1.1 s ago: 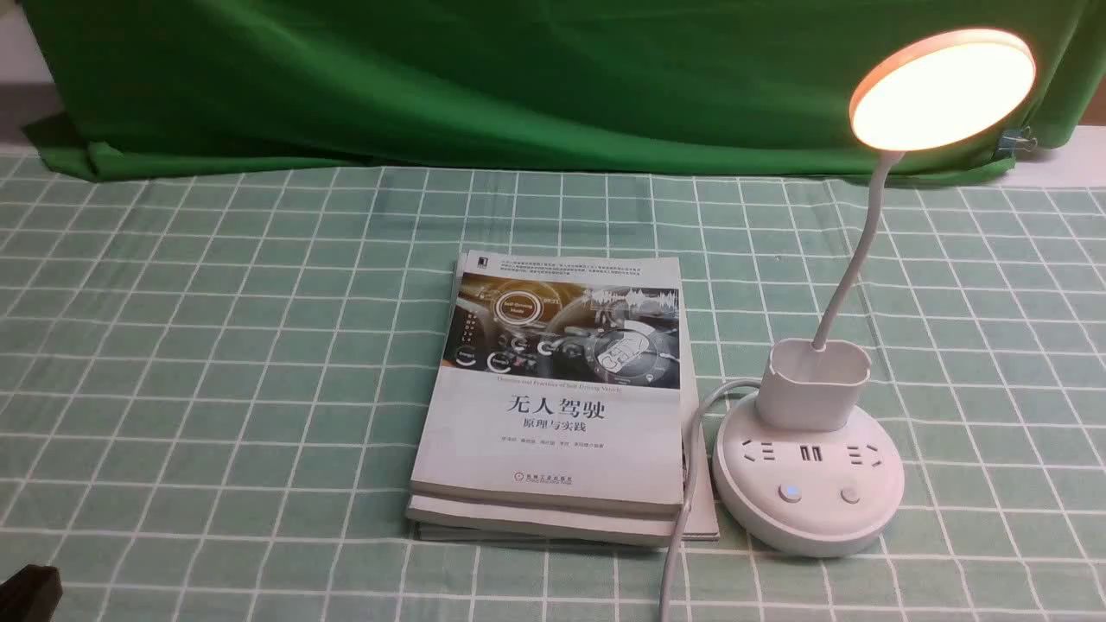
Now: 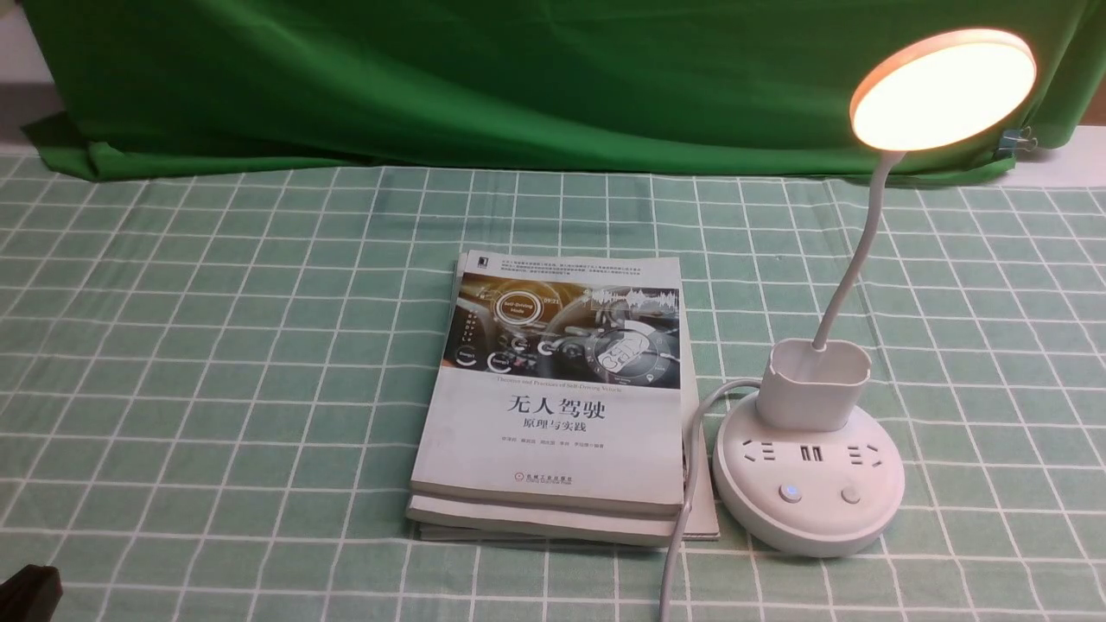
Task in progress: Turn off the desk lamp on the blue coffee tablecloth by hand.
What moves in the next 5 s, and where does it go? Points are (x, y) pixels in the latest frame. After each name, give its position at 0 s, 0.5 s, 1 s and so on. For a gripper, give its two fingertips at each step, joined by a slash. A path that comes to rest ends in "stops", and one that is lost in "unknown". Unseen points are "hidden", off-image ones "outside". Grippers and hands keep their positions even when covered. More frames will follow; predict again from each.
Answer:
robot's right gripper: outside outside (1029, 460)/(1035, 460) (862, 483)/(866, 482) (852, 484)/(857, 483) (851, 469)/(856, 469) (846, 476)/(851, 475) (844, 482)/(849, 481) (850, 451)/(855, 450) (847, 487)/(852, 487) (875, 428)/(880, 427)

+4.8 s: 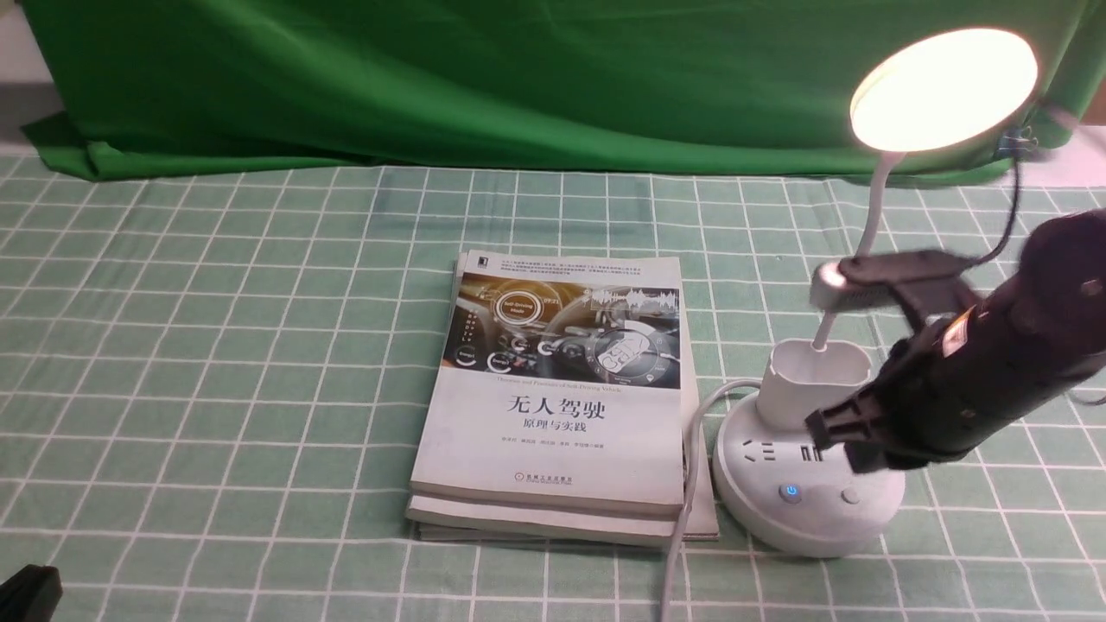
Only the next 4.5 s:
robot's right gripper: (859, 456)/(865, 455) (862, 450)/(867, 449) (845, 486)/(850, 485) (936, 497)/(942, 496) (1021, 475)/(1033, 473) outside outside outside stops

